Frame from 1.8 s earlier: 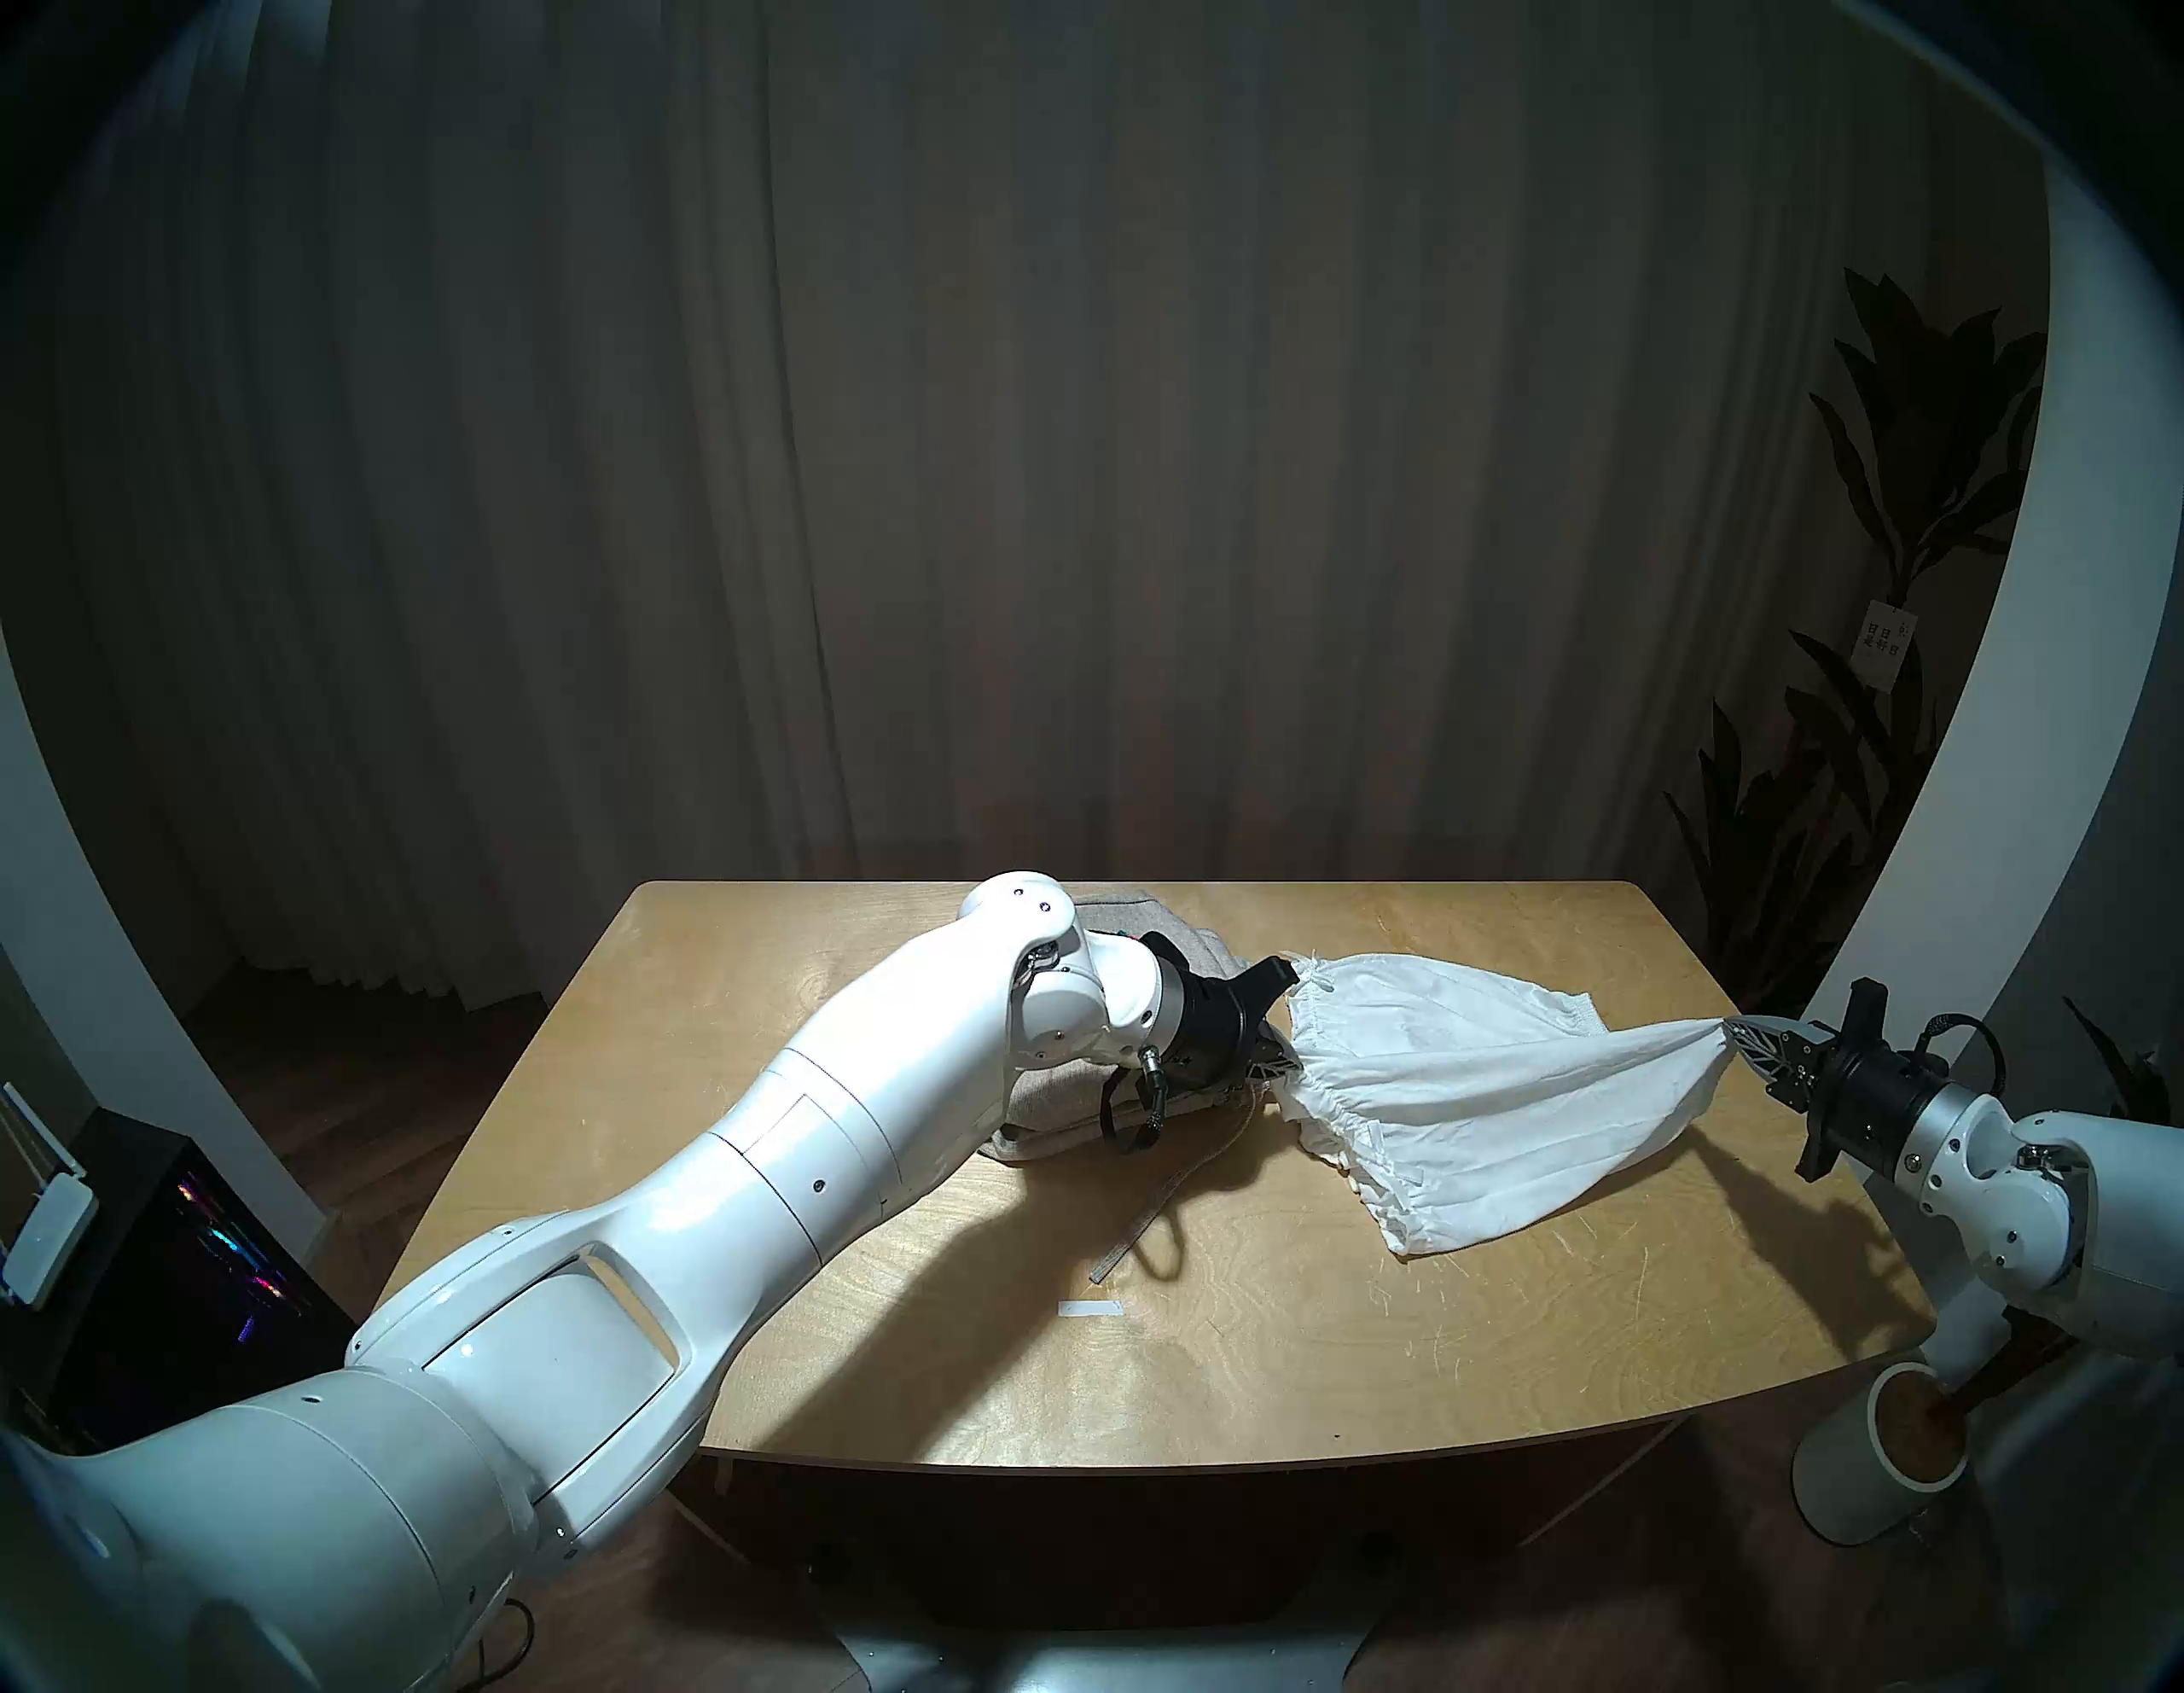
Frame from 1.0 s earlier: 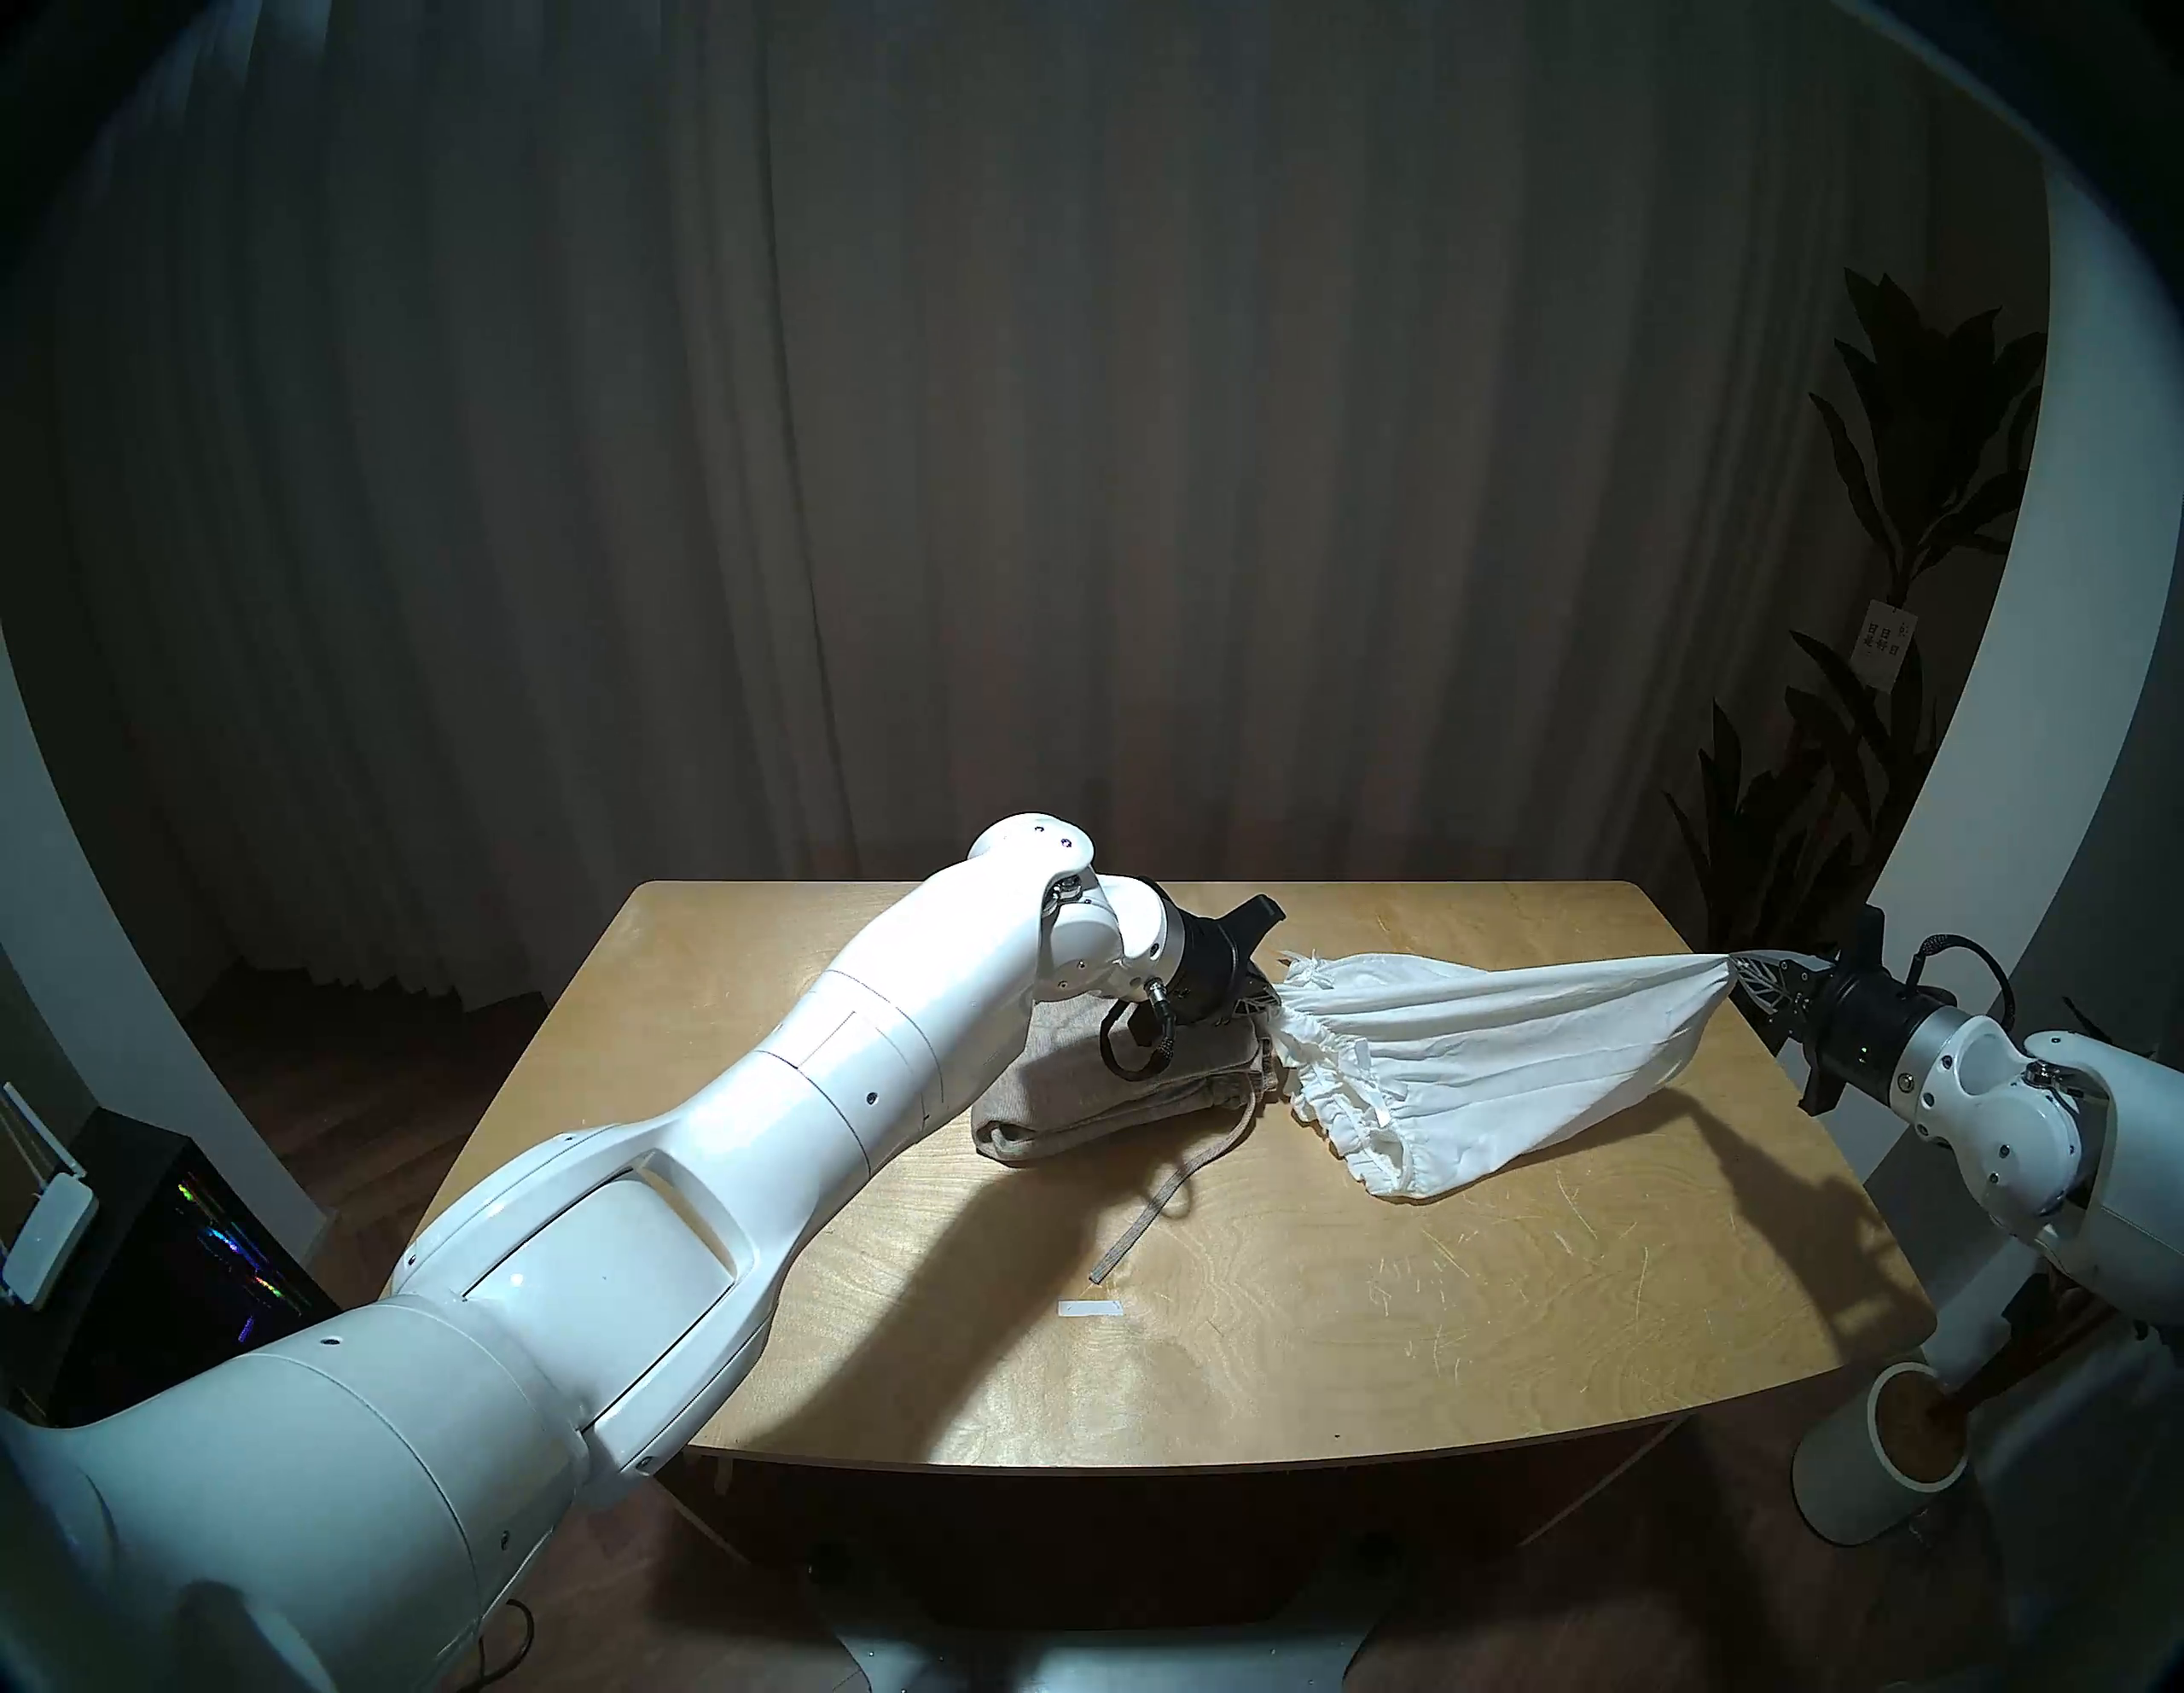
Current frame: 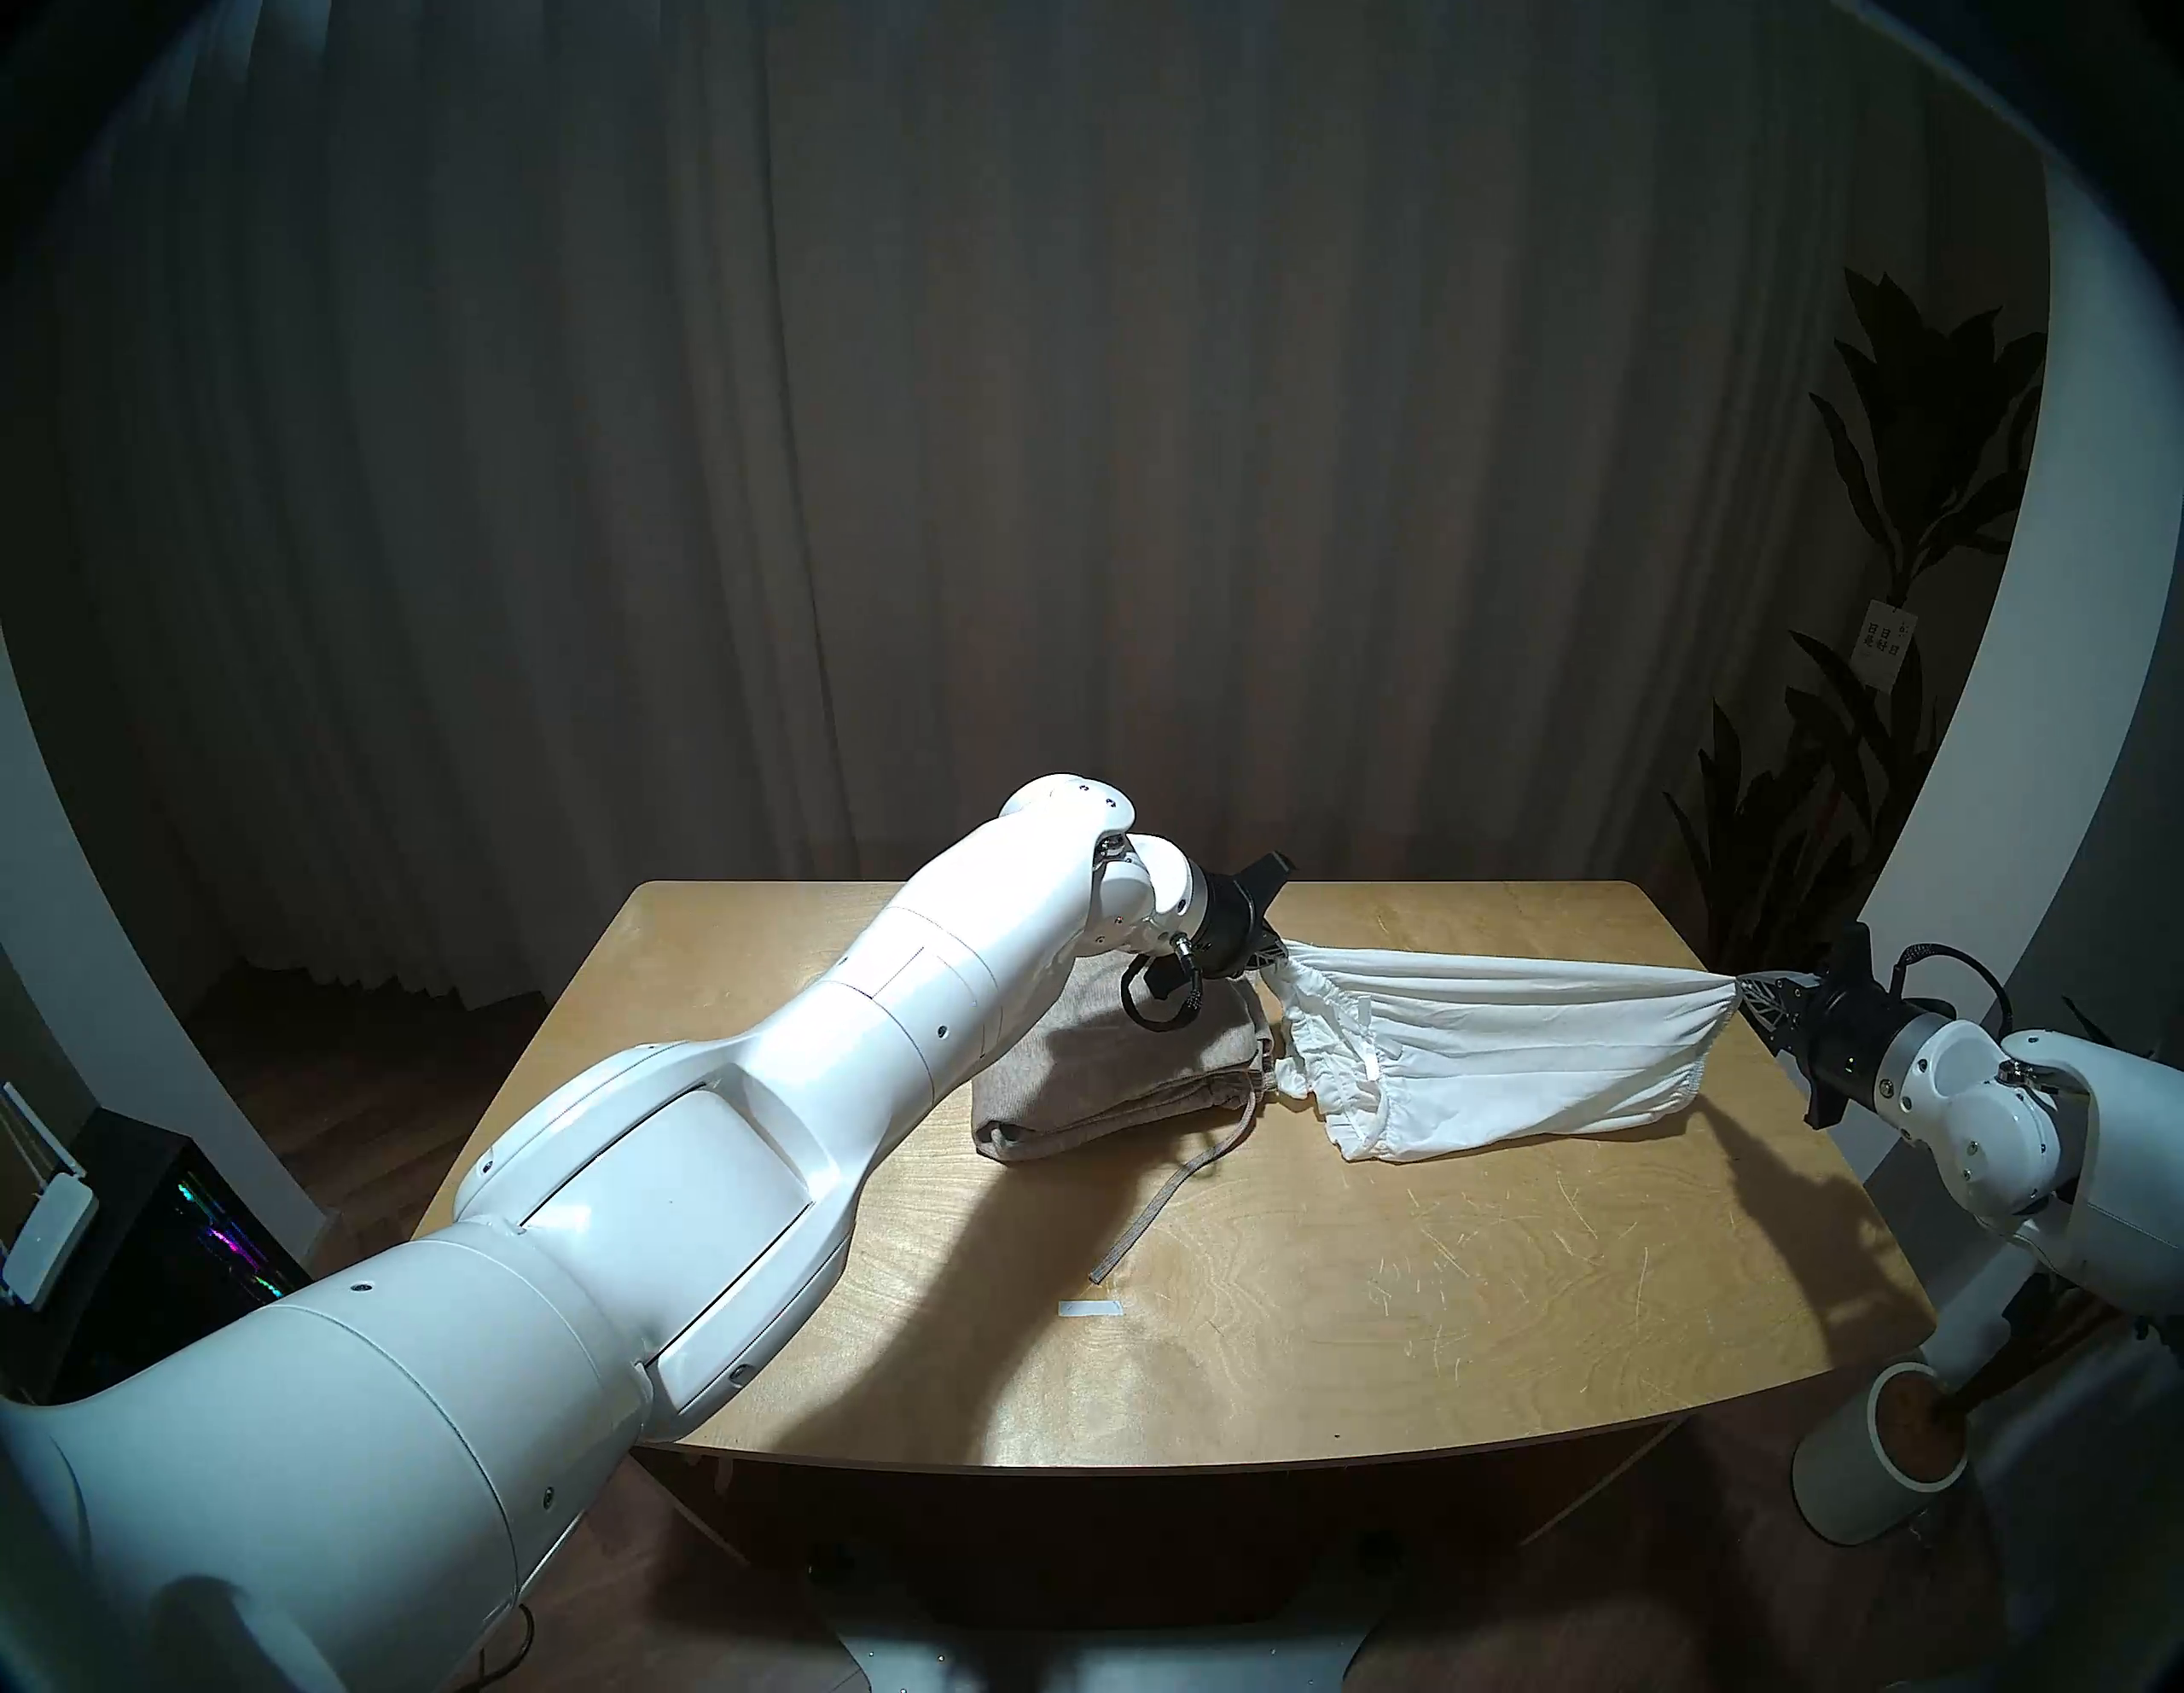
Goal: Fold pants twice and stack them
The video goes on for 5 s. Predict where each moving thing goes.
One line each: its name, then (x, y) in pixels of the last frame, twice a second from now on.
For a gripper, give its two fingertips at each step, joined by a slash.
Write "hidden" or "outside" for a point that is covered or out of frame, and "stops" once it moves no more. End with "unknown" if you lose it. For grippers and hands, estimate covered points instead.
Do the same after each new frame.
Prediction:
white pants: (1484, 1044) (1462, 1042) (1441, 1041) stops
robot's left gripper: (1289, 959)/(1291, 958) (1280, 937)/(1282, 935) (1266, 940)/(1268, 939) (1273, 944)/(1275, 942) (1286, 953)/(1288, 951) (1301, 945)/(1303, 944) (1288, 944)/(1304, 932) (1241, 935)/(1308, 882) (1257, 845)/(1321, 789) (1199, 814)/(1261, 760) (1099, 832)/(1159, 782)
robot's right gripper: (1736, 976)/(1737, 973) (1741, 976)/(1741, 973) (1735, 936)/(1735, 933) (1670, 952)/(1670, 949) (1619, 1019)/(1649, 926) (1601, 1032)/(1630, 942) (1585, 1013)/(1614, 926) (1547, 1008)/(1571, 925) (1561, 924)/(1589, 839) (1571, 977)/(1592, 890) (1579, 1044)/(1593, 957)

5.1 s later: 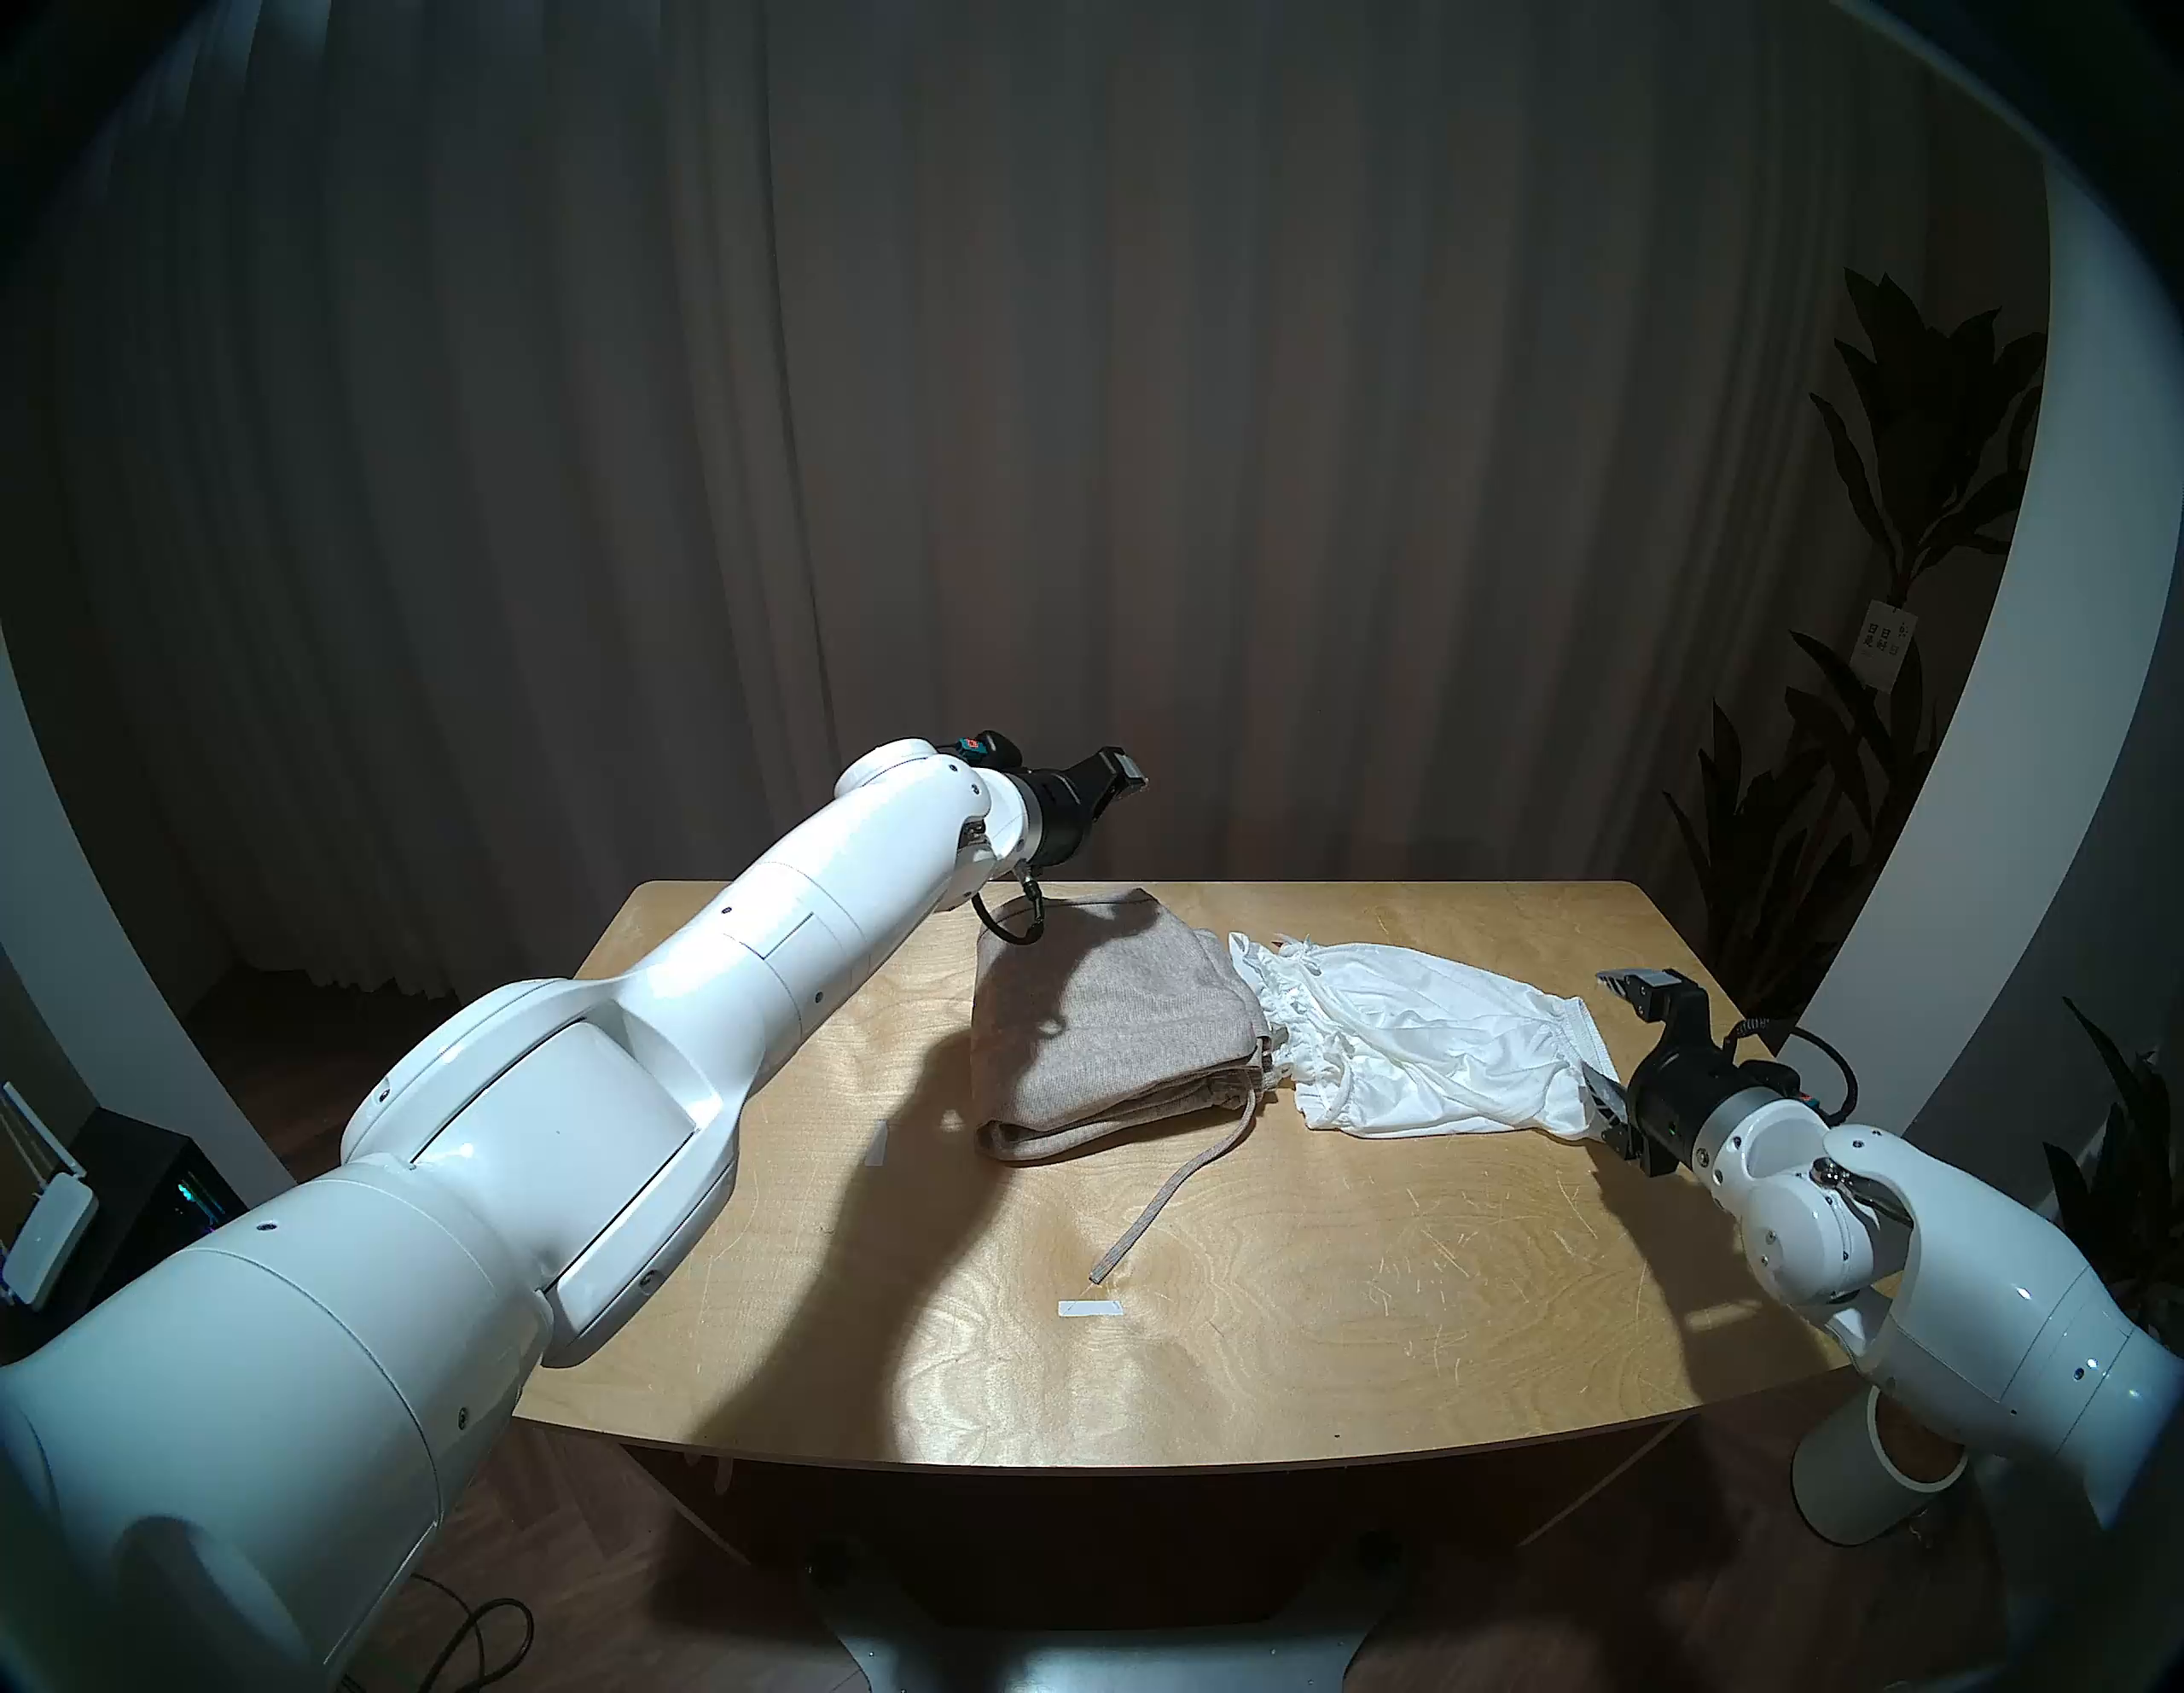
robot's left gripper: (1084, 836)/(1143, 786) (1045, 842)/(1104, 795) (1027, 835)/(1086, 790) (1017, 823)/(1076, 781) (995, 829)/(1054, 792) (882, 861)/(945, 825) (793, 886)/(838, 821) (771, 944)/(811, 869) (749, 949)/(789, 872) (724, 959)/(764, 881) (705, 960)/(745, 881)
robot's right gripper: (1582, 1067)/(1594, 980) (1608, 1155)/(1611, 1068) (1643, 1173)/(1640, 1088) (1654, 1155)/(1650, 1071) (1645, 1162)/(1642, 1079) (1667, 1143)/(1670, 1062) (1655, 1139)/(1665, 1055) (1632, 1164)/(1641, 1077) (1610, 1141)/(1615, 1055) (1595, 1107)/(1599, 1023) (1568, 1073)/(1566, 992)

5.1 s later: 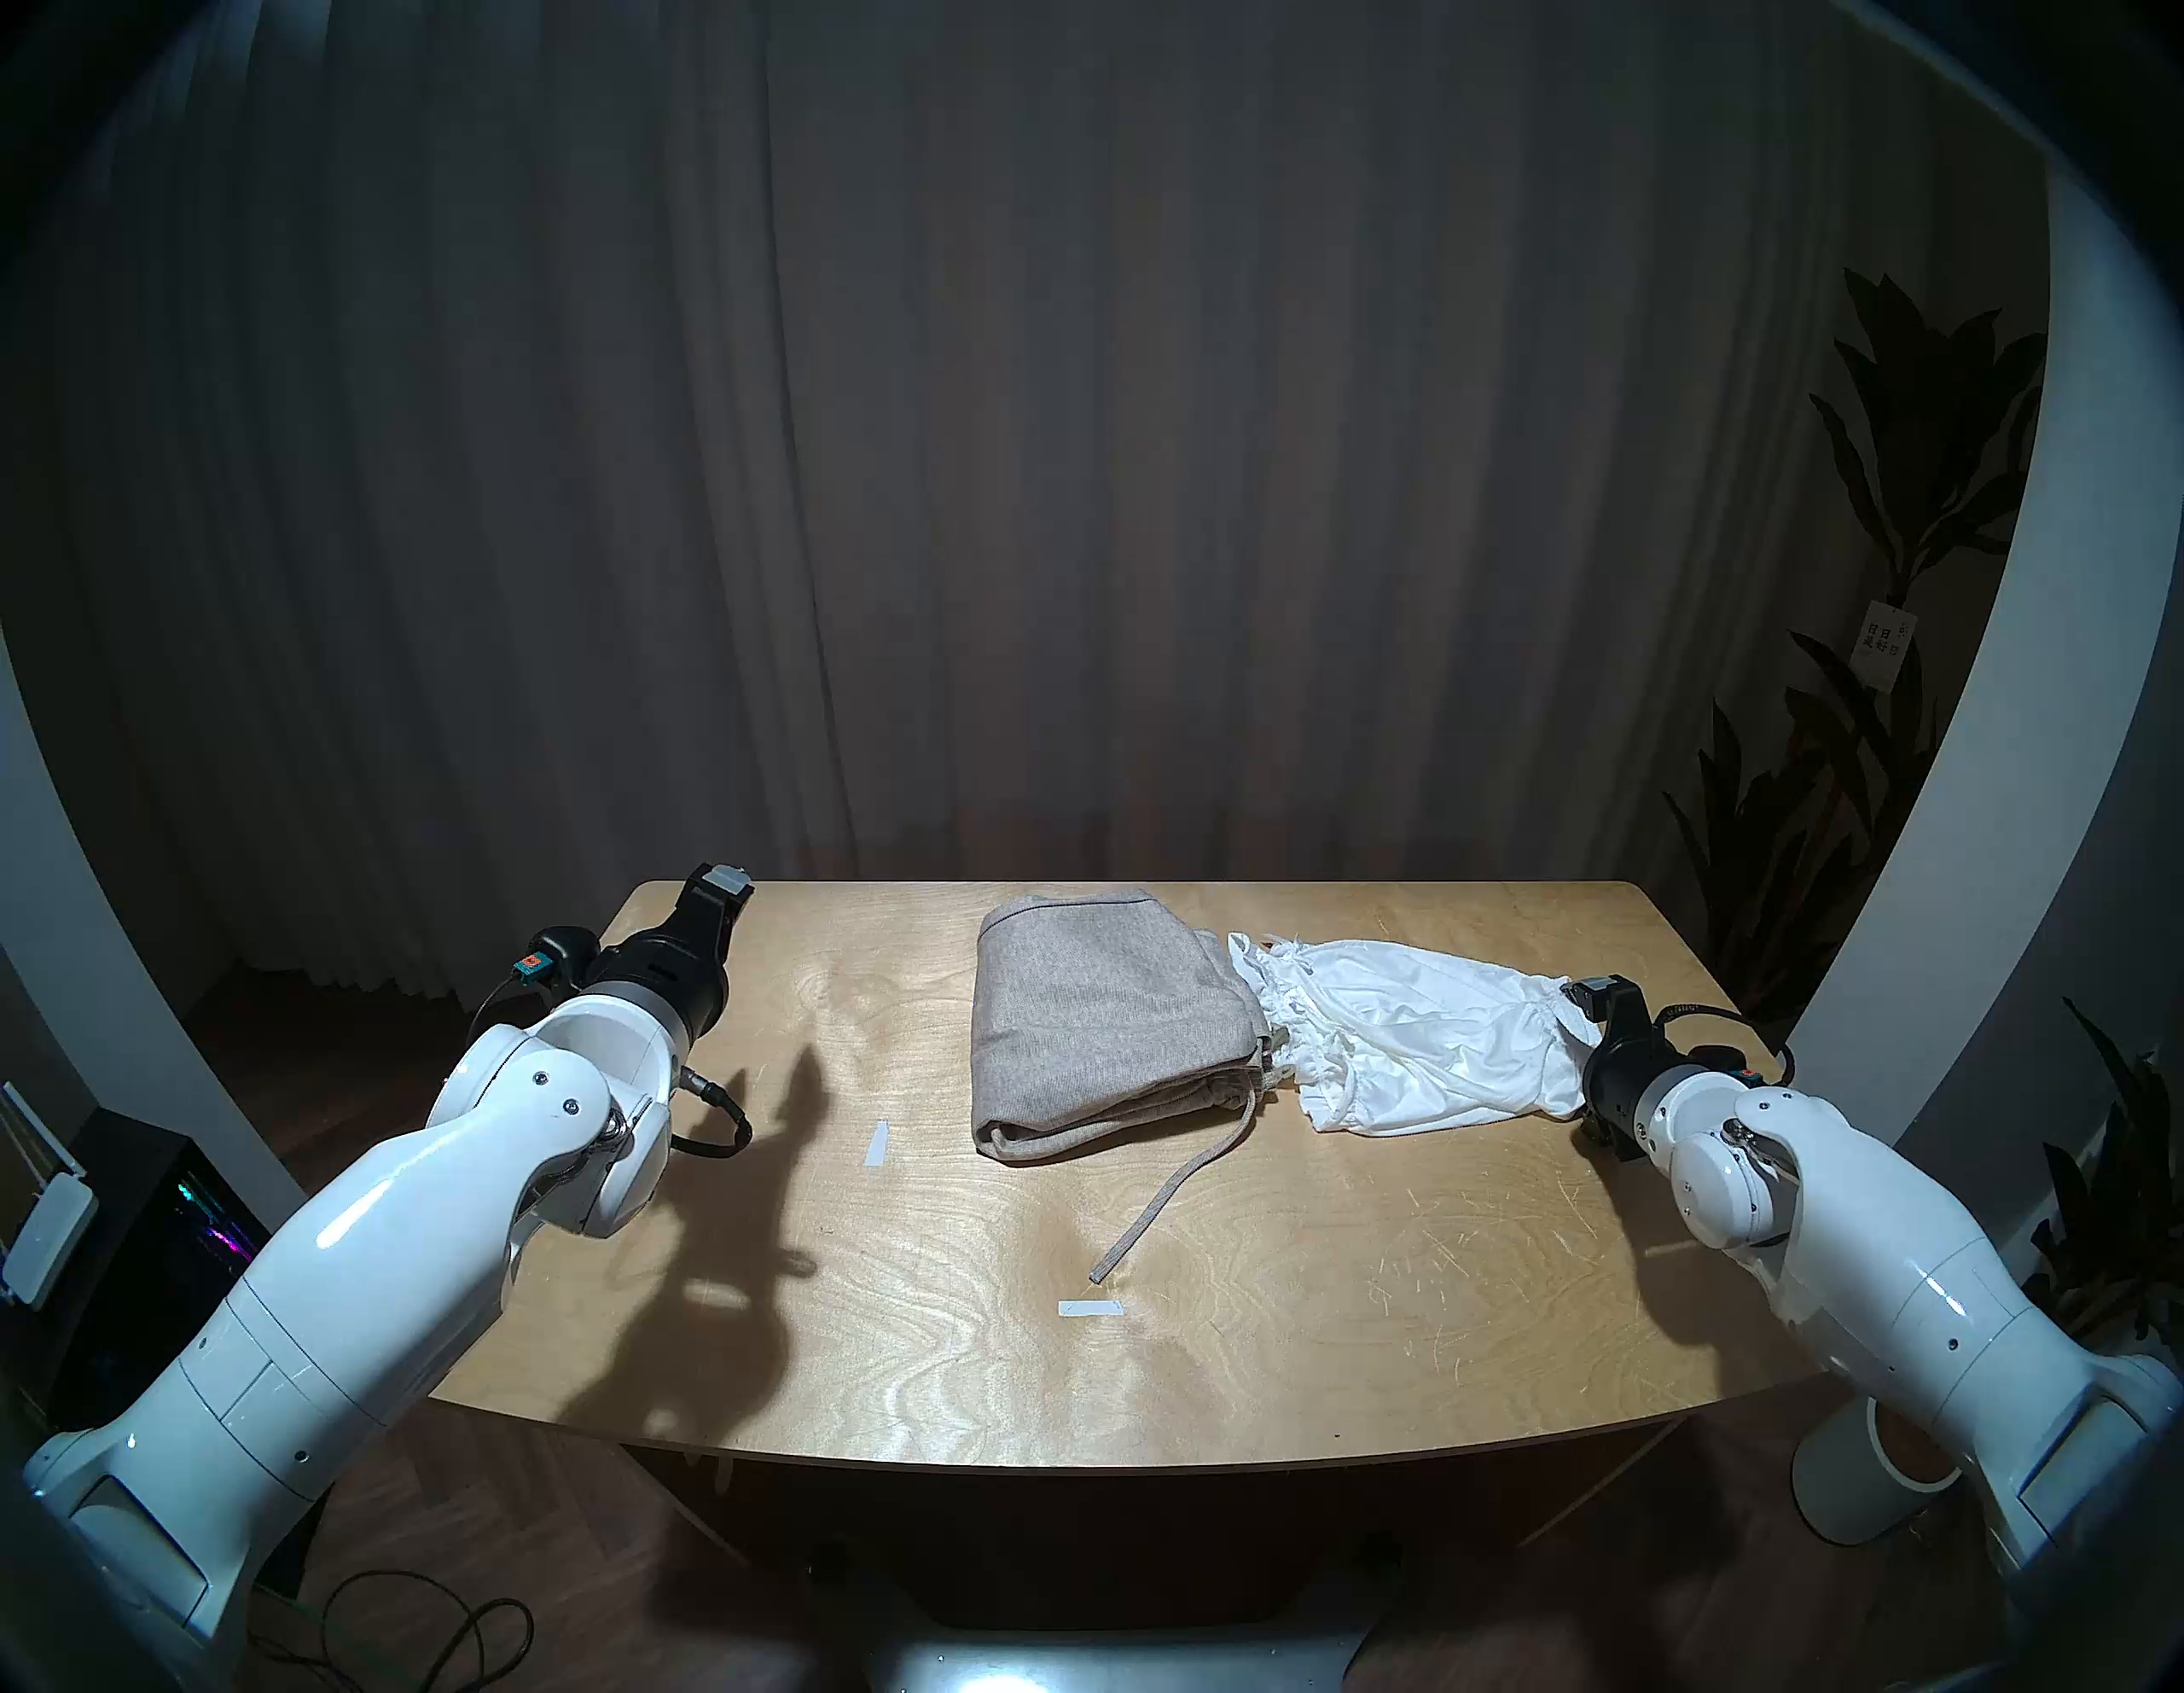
white pants: (1416, 1034) (1409, 1031) (1406, 1028) (1403, 1025) (1394, 1024) (1387, 1024) (1377, 1021) (1372, 1023) (1356, 1025) stops
robot's left gripper: (702, 960)/(742, 880) (688, 964)/(727, 882) (679, 967)/(717, 885) (675, 968)/(711, 884) (670, 972)/(706, 888) (651, 989)/(684, 902) (633, 1000)/(663, 911) (621, 1011)/(648, 921) (604, 1018)/(628, 926) (574, 1035)/(593, 940) (551, 1049)/(566, 953)
robot's right gripper: (1563, 1067)/(1559, 987) (1545, 1052)/(1537, 999) (1522, 1029)/(1521, 1025) (1545, 992)/(1543, 989) (1497, 979)/(1494, 977) (1465, 970)/(1462, 969) (1418, 951)/(1415, 952) (1398, 977)/(1395, 980) (1352, 952)/(1351, 955) (1317, 1002)/(1317, 1006) (1325, 1006)/(1342, 1062)

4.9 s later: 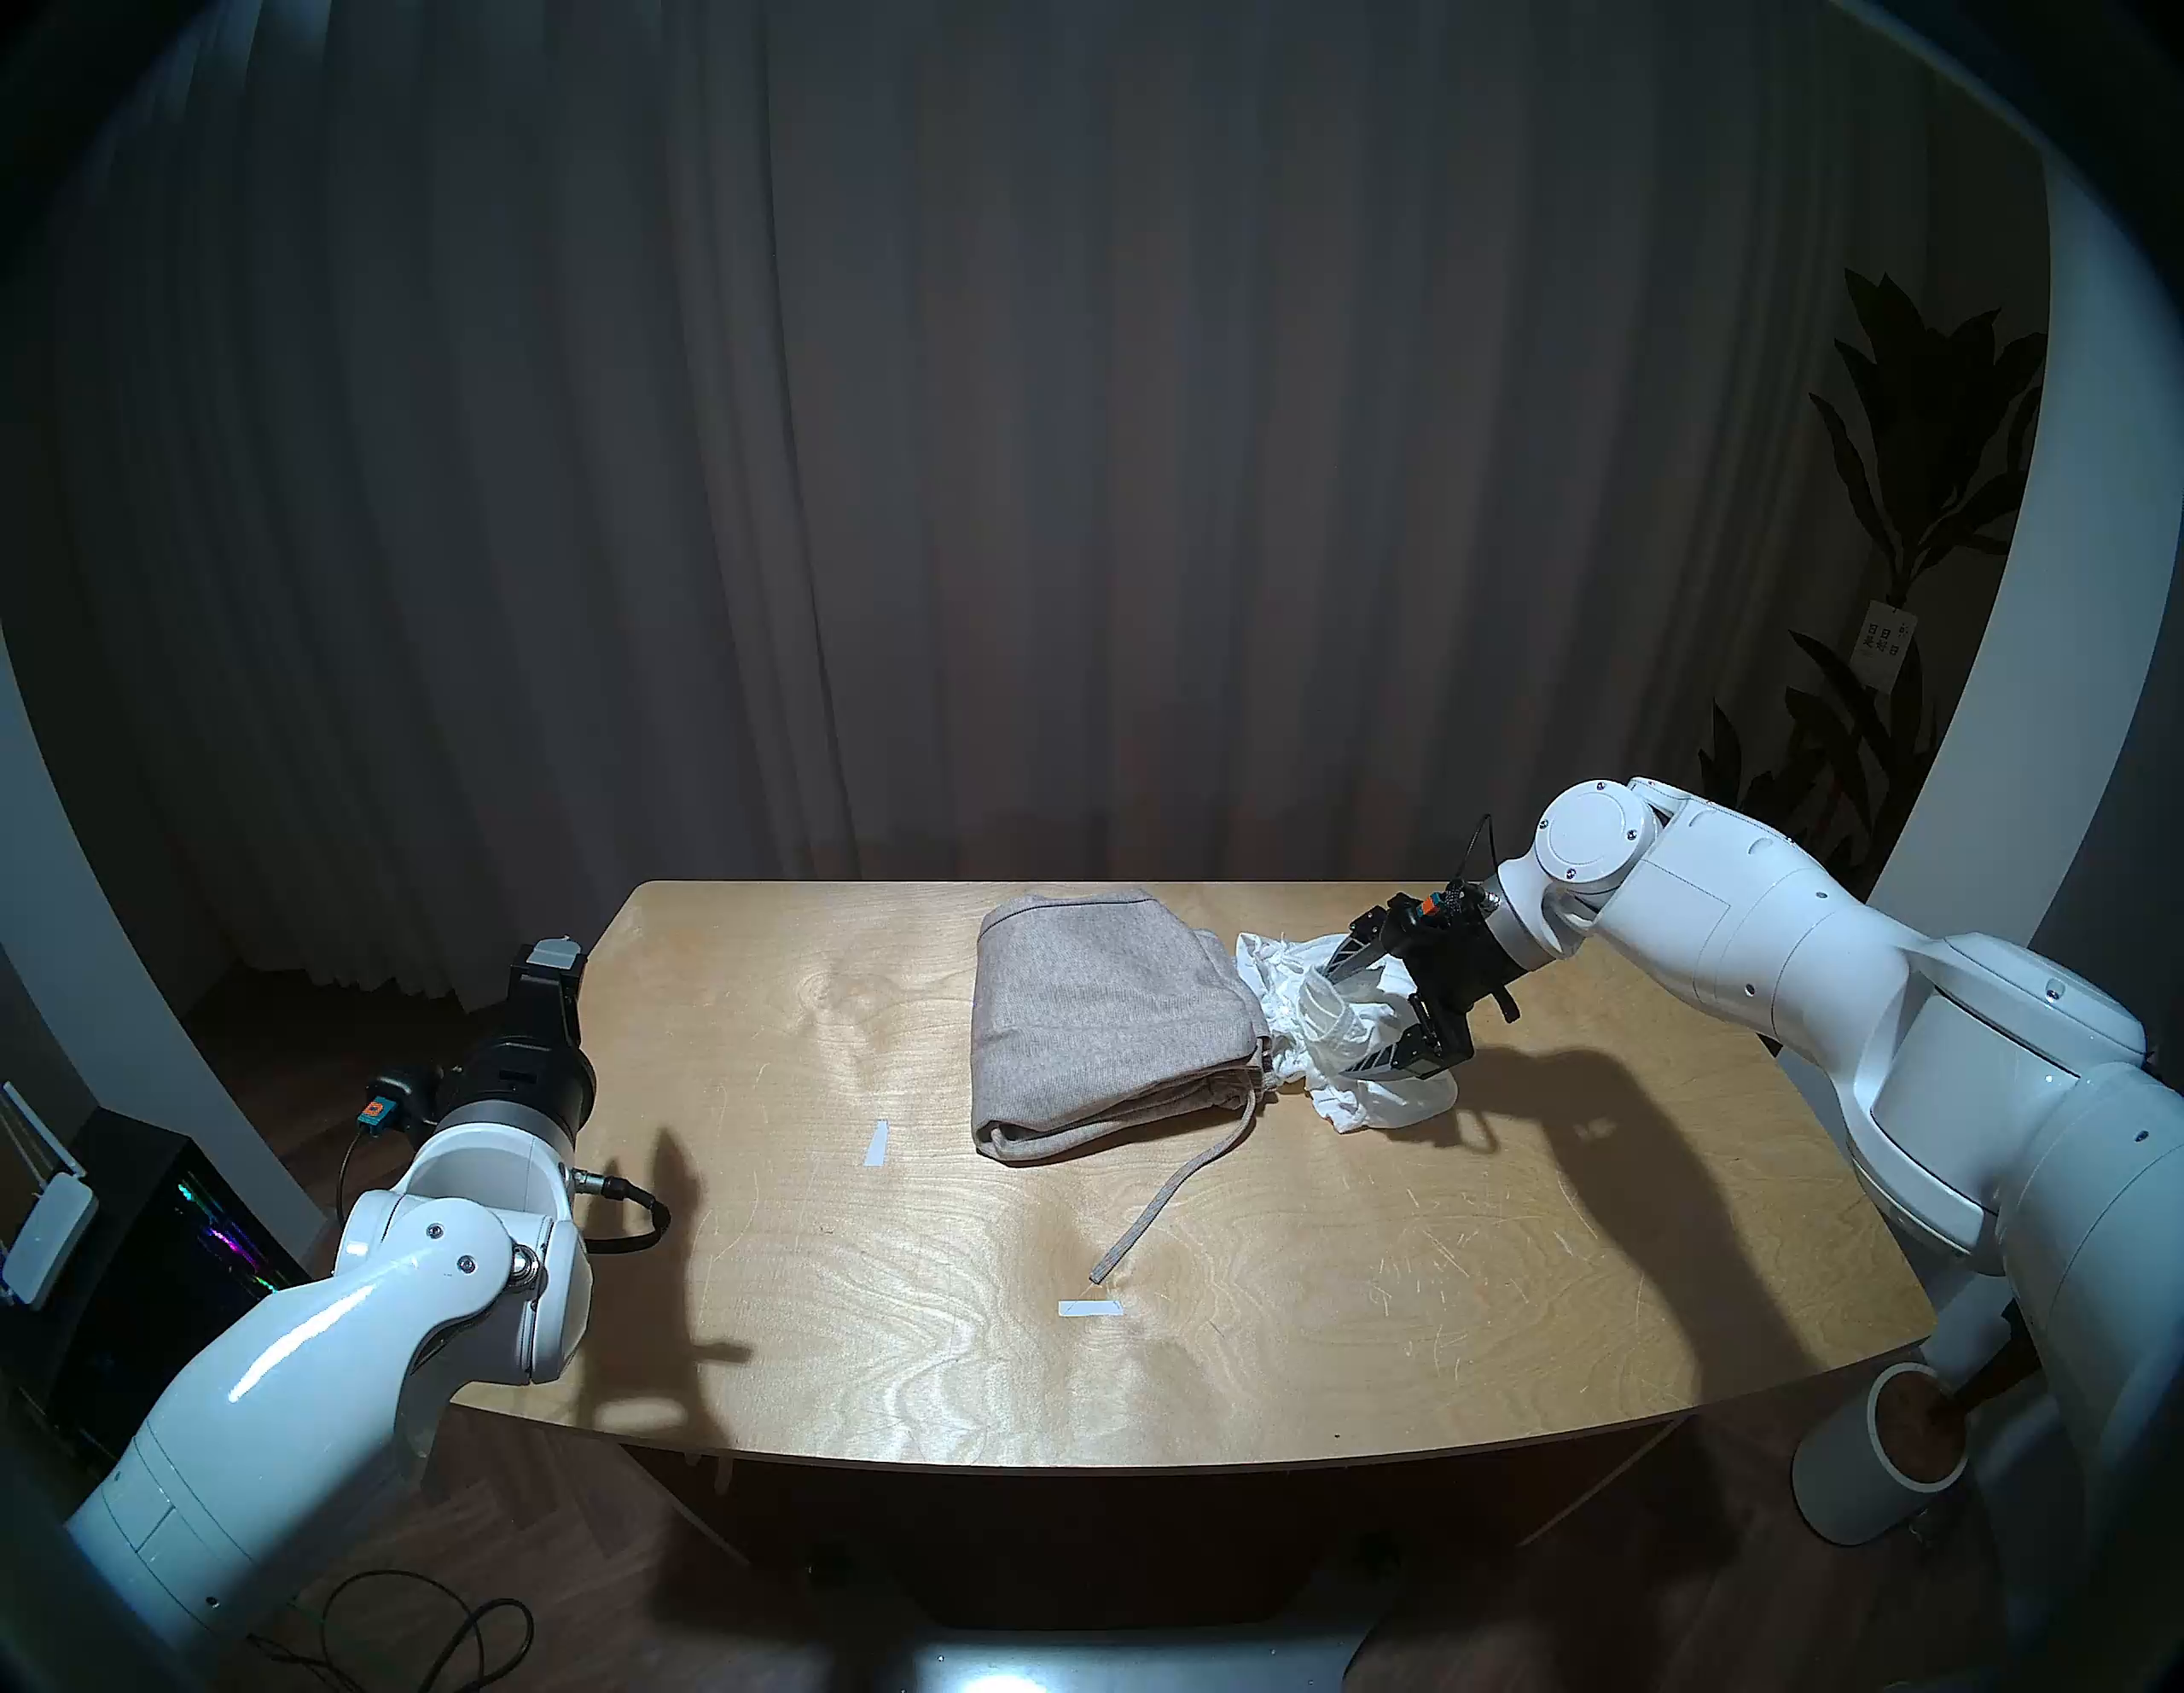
robot's left gripper: (555, 1046)/(571, 949) (536, 1066)/(546, 969) (518, 1080)/(525, 983) (567, 1069)/(579, 976) (622, 1063)/(647, 975) (669, 1065)/(698, 979) (709, 1079)/(742, 996) (750, 1096)/(787, 1016) (786, 1108)/(825, 1029) (809, 1118)/(848, 1039) (815, 1116)/(854, 1036)
robot's right gripper: (1328, 1020)/(1333, 1040) (1317, 1033)/(1361, 1111) (1298, 1064)/(1356, 1141) (1389, 1041)/(1438, 1115) (1453, 952)/(1464, 1010) (1524, 974)/(1520, 1002) (1551, 1038)/(1544, 1037) (1548, 1072)/(1530, 1047) (1506, 1078)/(1487, 1038) (1486, 1067)/(1467, 1014) (1447, 974)/(1436, 911)

